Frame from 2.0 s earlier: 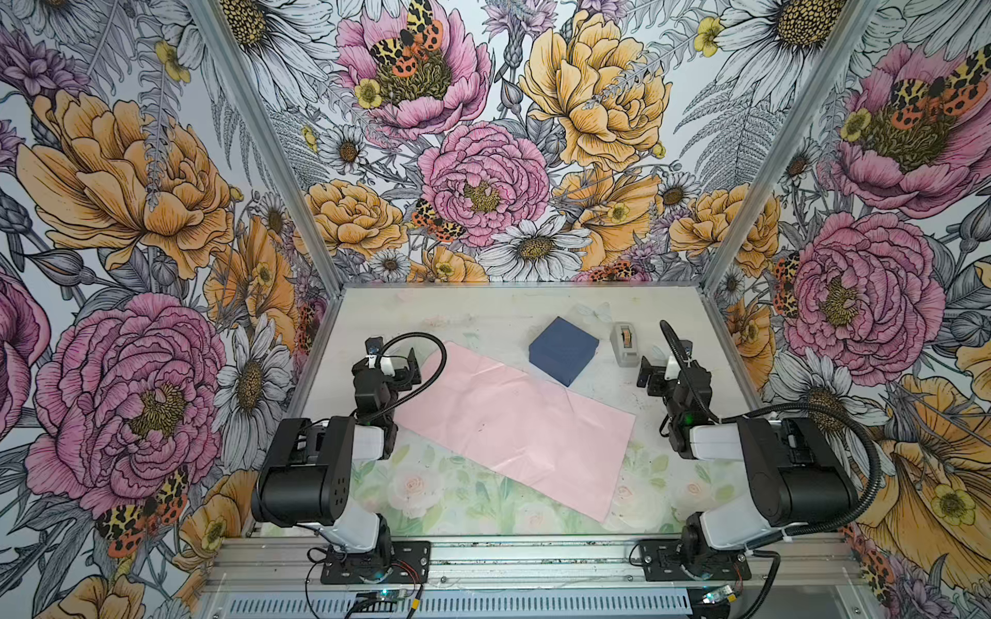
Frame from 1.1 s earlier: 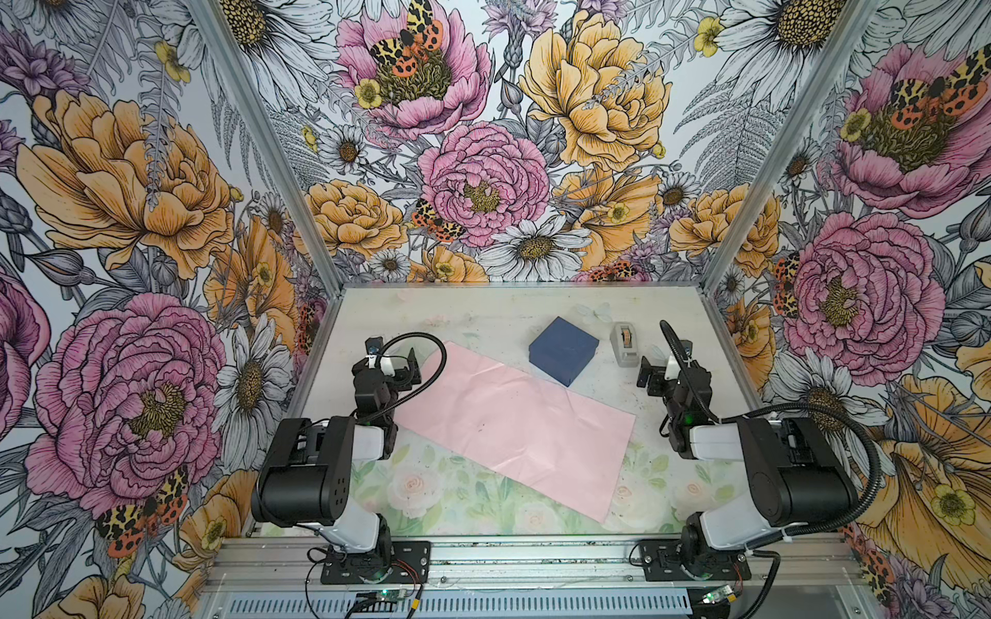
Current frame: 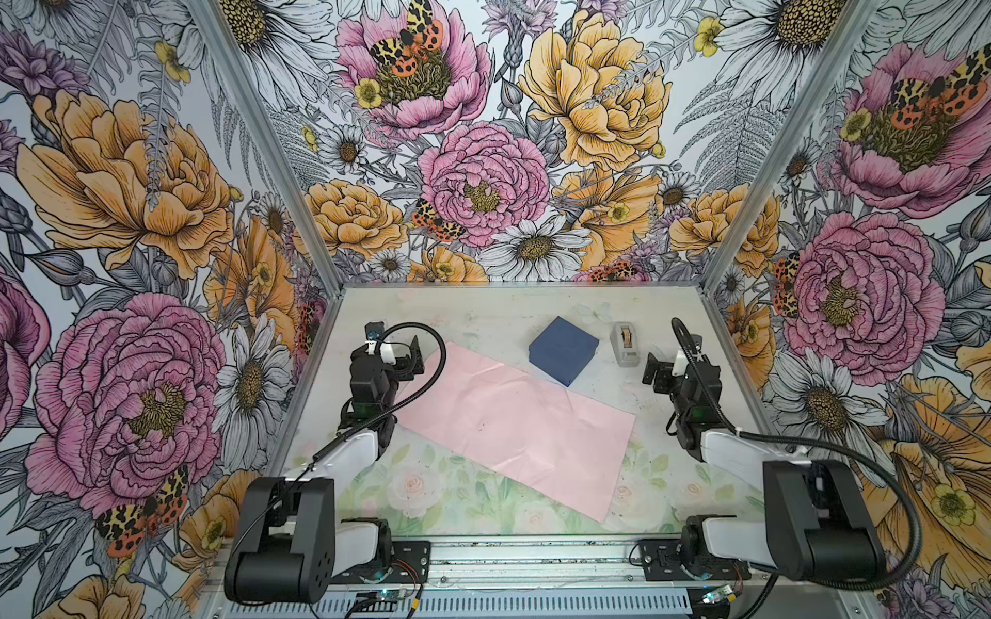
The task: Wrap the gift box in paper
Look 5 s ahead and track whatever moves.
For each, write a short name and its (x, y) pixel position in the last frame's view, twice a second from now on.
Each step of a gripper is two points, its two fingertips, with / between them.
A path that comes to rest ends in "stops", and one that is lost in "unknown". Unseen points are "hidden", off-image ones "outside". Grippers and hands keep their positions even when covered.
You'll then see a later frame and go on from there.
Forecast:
pink and purple wrapping paper: (519, 424) (519, 424) (519, 424) (519, 424) (519, 424) (519, 424) (518, 423) (516, 422) (523, 429) (530, 433) (536, 436)
robot's left gripper: (374, 340)/(415, 338) (393, 357)/(429, 346) (407, 368)/(435, 356) (412, 393)/(439, 382) (416, 410)/(444, 399) (409, 391)/(437, 378) (396, 385)/(421, 370) (402, 390)/(425, 377) (418, 418)/(443, 406) (414, 429)/(442, 415) (409, 428)/(437, 412)
robot's right gripper: (653, 354)/(693, 359) (634, 382)/(669, 397) (601, 446)/(636, 463) (597, 432)/(628, 450) (607, 417)/(636, 434) (601, 453)/(624, 471) (595, 446)/(618, 464) (600, 430)/(621, 448) (607, 411)/(628, 426) (631, 391)/(656, 404) (567, 465)/(593, 469)

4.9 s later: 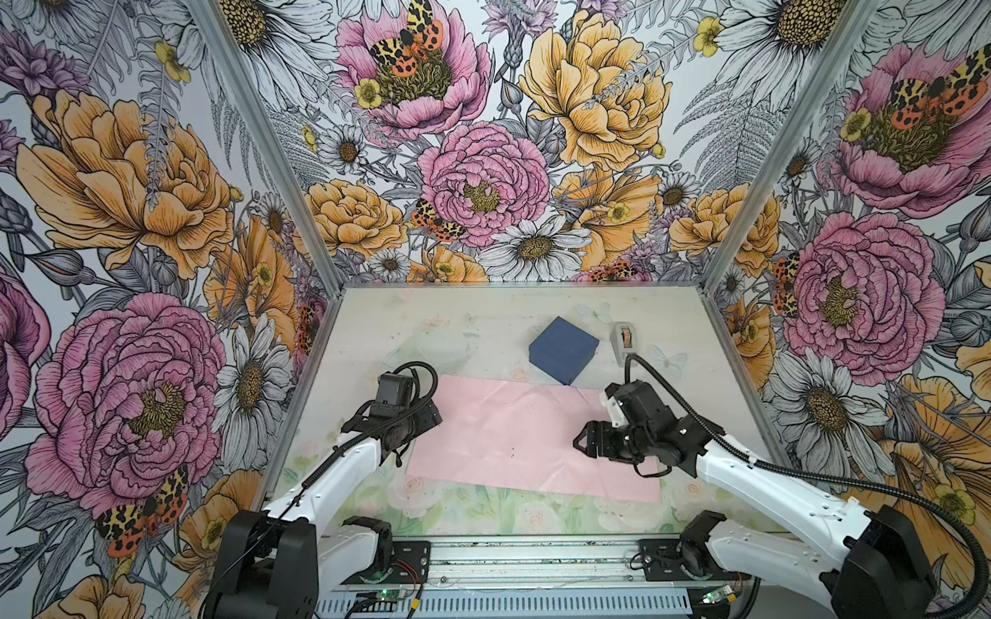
dark blue gift box: (564, 350) (564, 350) (564, 350) (564, 350) (564, 350) (560, 348) (555, 346) (548, 342) (542, 339) (539, 337) (540, 350)
robot's left gripper: (408, 427)/(436, 411) (410, 427)/(438, 411) (411, 423)/(439, 407) (427, 383)/(454, 371) (489, 327)/(514, 322) (519, 325)/(540, 320) (508, 330)/(529, 323) (511, 330)/(530, 324) (518, 336)/(532, 331) stops
robot's right gripper: (574, 445)/(600, 450) (556, 504)/(585, 509) (575, 476)/(602, 490) (585, 465)/(615, 477) (595, 385)/(621, 399) (577, 355)/(599, 368) (558, 334)/(578, 344) (559, 337)/(579, 345) (550, 341)/(564, 346) stops

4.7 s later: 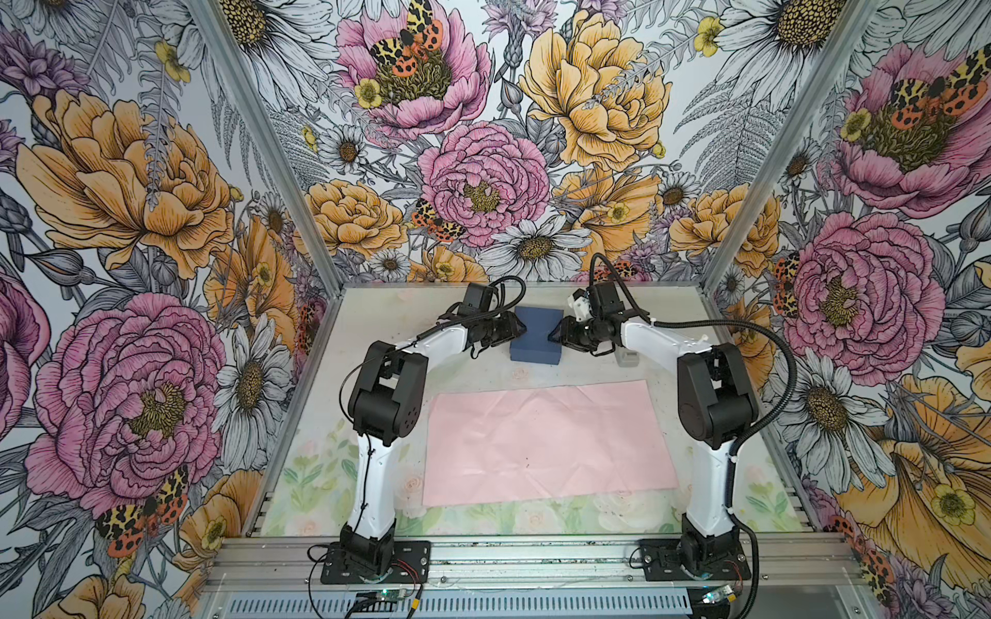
dark blue gift box: (537, 336) (542, 359) (547, 382) (549, 403) (550, 424) (551, 435) (550, 434) (550, 427) stops
robot's left gripper: (515, 334)/(527, 329) (519, 346)/(532, 341) (523, 388)/(537, 383) (525, 419)/(540, 414) (523, 432)/(538, 426) (522, 439)/(537, 433) (523, 438)/(537, 433) (522, 419)/(535, 413) (512, 408)/(532, 400) (538, 422)/(559, 426) (567, 452)/(589, 461)
robot's right gripper: (549, 338)/(560, 341) (555, 352)/(567, 356) (562, 397)/(575, 400) (566, 428)/(579, 431) (565, 433)/(579, 437) (566, 440)/(580, 443) (566, 440)/(579, 443) (564, 418)/(578, 420) (570, 400)/(590, 404) (602, 440)/(618, 446) (608, 455)/(623, 461)

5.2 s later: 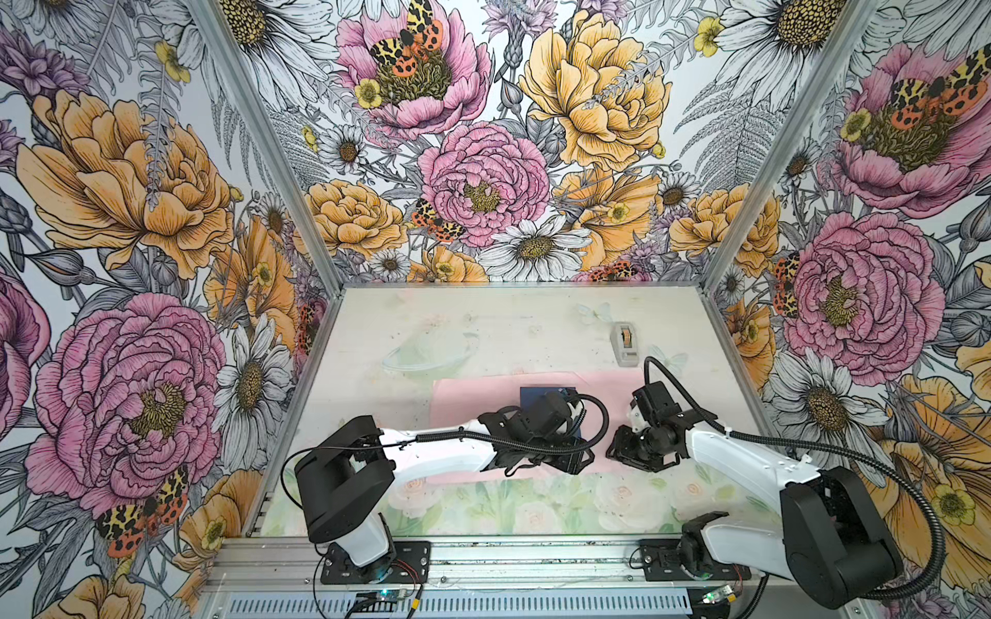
robot's left gripper: (572, 450)/(593, 459) (575, 447)/(596, 455) (577, 443)/(598, 451) (579, 430)/(601, 438) (530, 415)/(552, 416) (509, 410)/(531, 408) (502, 410)/(524, 408) (498, 409)/(520, 406) (491, 405)/(512, 401) stops
robot's right gripper: (608, 455)/(623, 461) (608, 456)/(623, 461) (608, 455)/(623, 461) (611, 429)/(630, 438) (655, 425)/(683, 445) (641, 442)/(664, 464) (631, 428)/(650, 449) (647, 436)/(673, 467) (641, 425)/(664, 454) (647, 436)/(676, 468) (632, 423)/(653, 448)

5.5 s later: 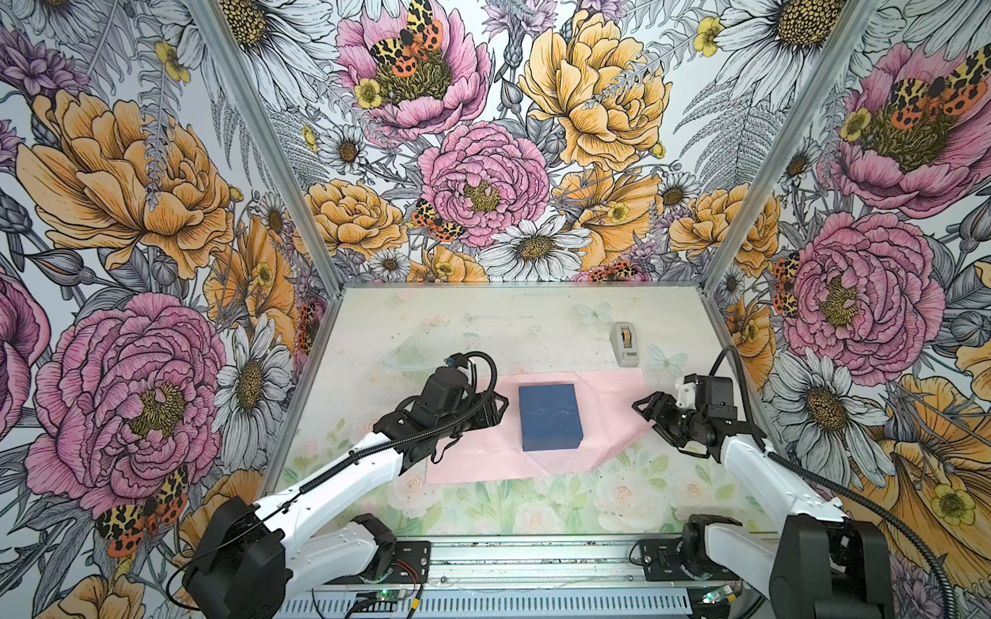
pink and purple wrapping paper: (542, 422) (543, 422) (541, 422) (527, 421) (520, 420) (516, 419) stops
robot's left gripper: (485, 406)/(507, 402) (484, 406)/(506, 402) (484, 407)/(506, 402) (485, 408)/(507, 403) (490, 402)/(510, 396) (501, 399)/(520, 392) (508, 402)/(527, 394) (517, 405)/(526, 401) (517, 405)/(526, 402) (515, 405)/(531, 400) (520, 421)/(531, 417)
robot's right gripper: (635, 405)/(650, 421) (641, 422)/(655, 435) (641, 430)/(642, 430) (601, 411)/(601, 411) (567, 428)/(567, 428) (550, 437)/(550, 437) (543, 441)/(543, 441) (538, 446)/(546, 439) (571, 410)/(587, 409) (565, 422)/(582, 421) (561, 423)/(579, 422)

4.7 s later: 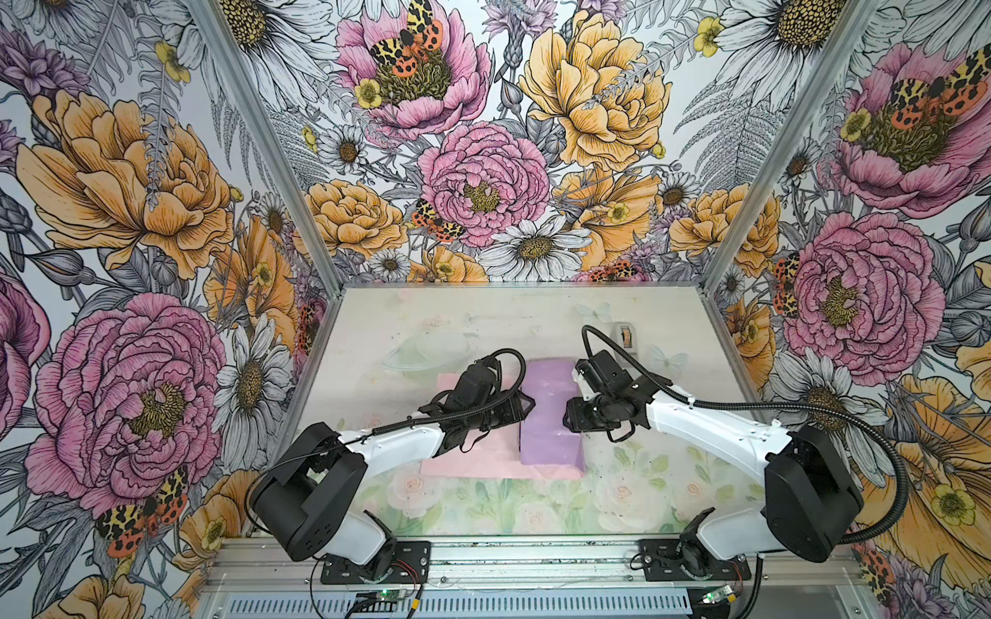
pink and purple wrapping paper: (509, 419) (509, 419) (511, 420) (513, 421) (513, 421) (513, 421) (513, 421) (513, 421) (513, 421) (521, 418) (534, 415)
robot's left gripper: (518, 409)/(534, 404) (523, 418)/(531, 415) (525, 418)/(533, 415) (513, 418)/(528, 412) (440, 447)/(458, 431) (416, 475)/(432, 456) (429, 473)/(439, 460) (434, 466)/(441, 456) (437, 461)/(437, 461) (469, 430)/(469, 430) (525, 422)/(525, 422)

